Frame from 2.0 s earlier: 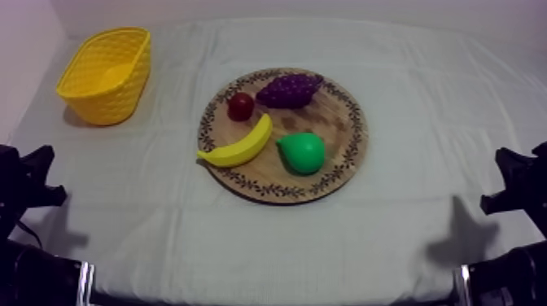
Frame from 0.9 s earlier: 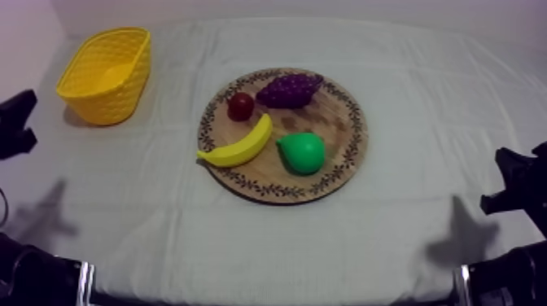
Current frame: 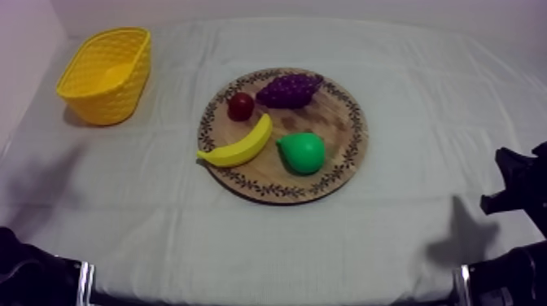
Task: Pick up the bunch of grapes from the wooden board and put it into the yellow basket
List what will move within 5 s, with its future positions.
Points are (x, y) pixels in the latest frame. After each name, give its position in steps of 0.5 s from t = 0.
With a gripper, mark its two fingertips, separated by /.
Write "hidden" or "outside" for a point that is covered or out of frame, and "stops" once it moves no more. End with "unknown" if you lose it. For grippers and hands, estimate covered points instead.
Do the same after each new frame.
robot's left gripper: outside outside outside outside outside (226, 2)/(262, 36) (228, 16)/(266, 53) (250, 46)/(283, 81) (271, 59)/(299, 96) (267, 69)/(293, 102) (267, 79)/(294, 111)

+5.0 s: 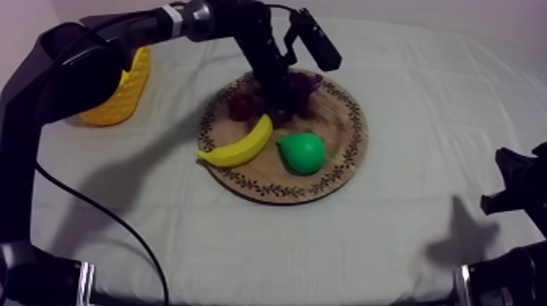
purple bunch of grapes: (290, 91) (290, 91) (290, 85) (287, 58) (247, 30) (165, 21) (82, 12) (79, 14) (93, 29) (98, 46) (102, 59)
robot's left gripper: (267, 79)/(294, 111) (273, 86)/(292, 109) (276, 83)/(295, 105) (271, 59)/(299, 80) (227, 32)/(268, 40) outside (60, 17)/(92, 7) (73, 19)/(104, 16) (84, 34)/(114, 34) (91, 60)/(119, 61) (91, 63)/(120, 63)

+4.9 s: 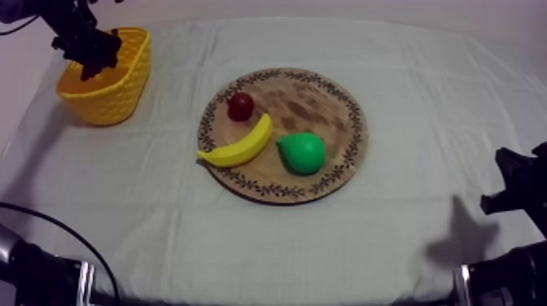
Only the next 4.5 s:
purple bunch of grapes: (101, 56) (107, 72) (111, 73) stops
robot's left gripper: (92, 64)/(120, 64) (84, 64)/(123, 63) (83, 63)/(111, 63) (71, 72)/(73, 72) (52, 110)/(53, 110) (58, 148)/(58, 148) (52, 154)/(52, 154) (56, 154)/(56, 154) stops

